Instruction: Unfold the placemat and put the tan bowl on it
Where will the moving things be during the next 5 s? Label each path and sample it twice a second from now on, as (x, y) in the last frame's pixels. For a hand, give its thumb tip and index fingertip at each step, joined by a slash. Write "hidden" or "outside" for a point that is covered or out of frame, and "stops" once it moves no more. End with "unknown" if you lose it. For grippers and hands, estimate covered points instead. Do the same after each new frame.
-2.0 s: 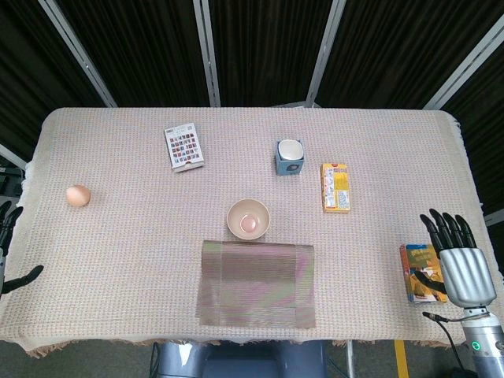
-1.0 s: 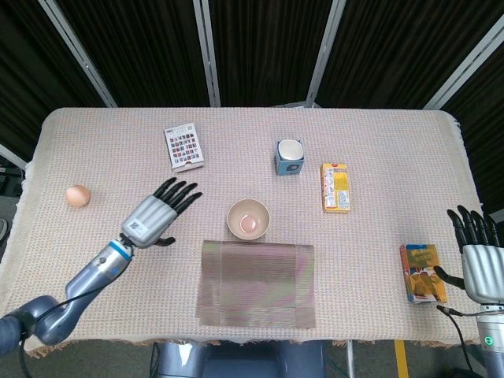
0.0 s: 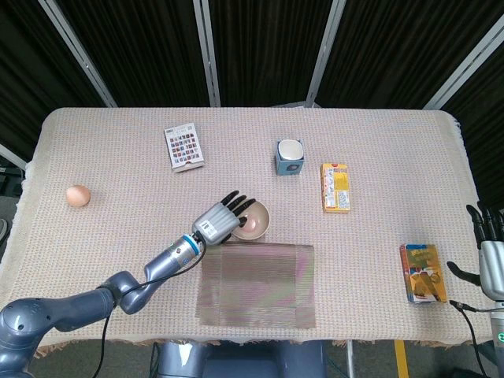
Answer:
tan bowl: (249, 220) (244, 213) (186, 188) (124, 187) (117, 194) stops
left robot hand: (231, 235)/(245, 220) (226, 224)/(235, 212) (171, 204)/(177, 193) (117, 207)/(118, 195) (124, 217)/(123, 176) (162, 269)/(178, 228) (184, 311)/(212, 287) (186, 323)/(213, 309) (191, 324)/(217, 313) (199, 323)/(223, 312) (203, 324)/(226, 313)
right robot hand: (448, 262)/(467, 206) (447, 263)/(467, 206) (441, 265)/(458, 208) (434, 268)/(448, 210) (432, 268)/(446, 211) (434, 269)/(448, 211) (436, 269)/(450, 211) (437, 268)/(452, 211) stops

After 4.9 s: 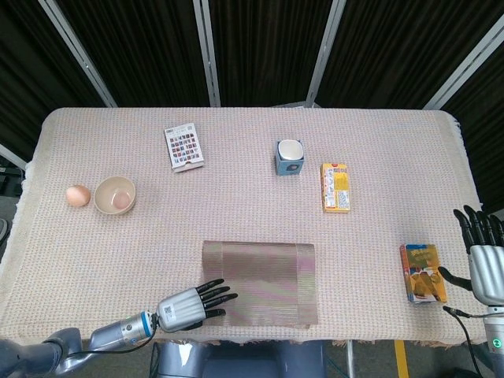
brown woven placemat: (257, 284) (259, 284) (260, 284) (259, 284) (256, 281) (255, 261) (233, 243) (229, 240) stops
left robot hand: (202, 324)/(225, 313) (207, 324)/(227, 317) (210, 323)/(227, 317) (214, 313)/(220, 311) (218, 281)/(224, 279) (209, 194)/(213, 189) (165, 181)/(167, 175) (142, 188)/(137, 150) (102, 216)/(89, 160) (69, 237)/(52, 178) (60, 243)/(40, 184)
right robot hand: (439, 268)/(454, 210) (439, 268)/(455, 210) (439, 268)/(455, 210) (439, 268)/(455, 210) (439, 268)/(454, 210) (440, 267)/(457, 209) (437, 268)/(452, 211) (418, 277)/(423, 220) (370, 286)/(355, 233) (330, 291)/(301, 248) (309, 292)/(276, 258)

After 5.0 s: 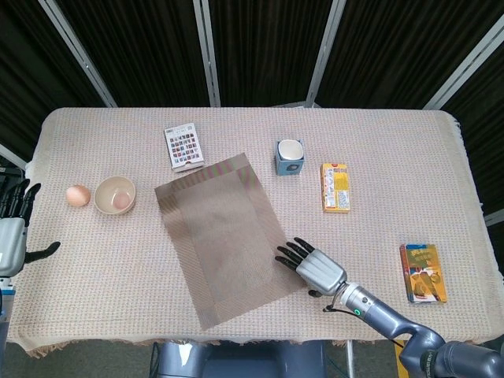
brown woven placemat: (230, 240) (230, 240) (228, 239) (227, 241) (232, 249) (280, 267) (288, 247) stops
left robot hand: (60, 243)/(40, 184) (61, 243)/(42, 184) (61, 243)/(42, 184) (62, 244)/(43, 185) (63, 245)/(45, 186) (68, 246)/(53, 188) (69, 247)/(54, 188) (71, 249)/(57, 190) (86, 251)/(80, 195) (136, 254)/(151, 206) (175, 253)/(201, 215)
right robot hand: (309, 292)/(276, 258) (304, 289)/(272, 255) (295, 287)/(264, 251) (287, 284)/(273, 268) (293, 289)/(286, 281) (344, 287)/(336, 280) (334, 248)/(323, 240) (332, 232)/(308, 215) (369, 213)/(345, 182) (394, 254)/(397, 203) (406, 270)/(415, 215)

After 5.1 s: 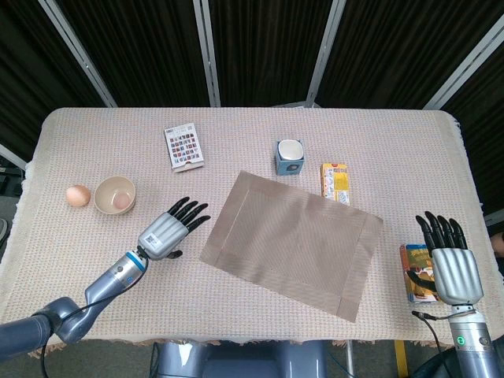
brown woven placemat: (291, 245) (291, 245) (291, 245) (292, 246) (293, 246) (295, 246) (295, 246) (292, 247) (280, 255) (263, 266) (254, 271)
left robot hand: (182, 252)/(209, 217) (191, 258)/(219, 226) (198, 256)/(226, 228) (202, 258)/(231, 232) (206, 259)/(233, 235) (211, 259)/(229, 244) (212, 260)/(218, 255) (208, 264)/(212, 260) (197, 284)/(201, 282) (184, 307)/(187, 305) (174, 313)/(177, 310)
right robot hand: (408, 272)/(417, 217) (409, 272)/(417, 216) (411, 269)/(423, 213) (411, 269)/(424, 213) (412, 268)/(424, 212) stops

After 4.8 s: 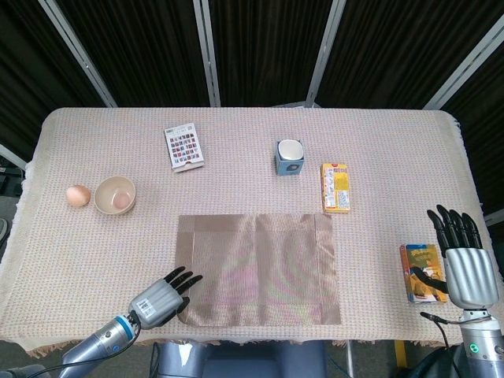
tan bowl: (115, 195) (115, 195) (115, 195) (115, 195) (115, 195) (115, 195) (121, 190) (150, 192) (220, 245) (238, 264) (237, 269)
brown woven placemat: (257, 270) (251, 271) (245, 273) stops
left robot hand: (176, 313)/(180, 310) (169, 313)/(173, 310) (161, 318)/(167, 311) (148, 315)/(175, 275) (122, 256)/(137, 206) (117, 225)/(122, 195) (116, 211)/(118, 202) (139, 213)/(142, 207) (200, 259)/(205, 254) (217, 276)/(222, 273) (212, 277)/(234, 242)

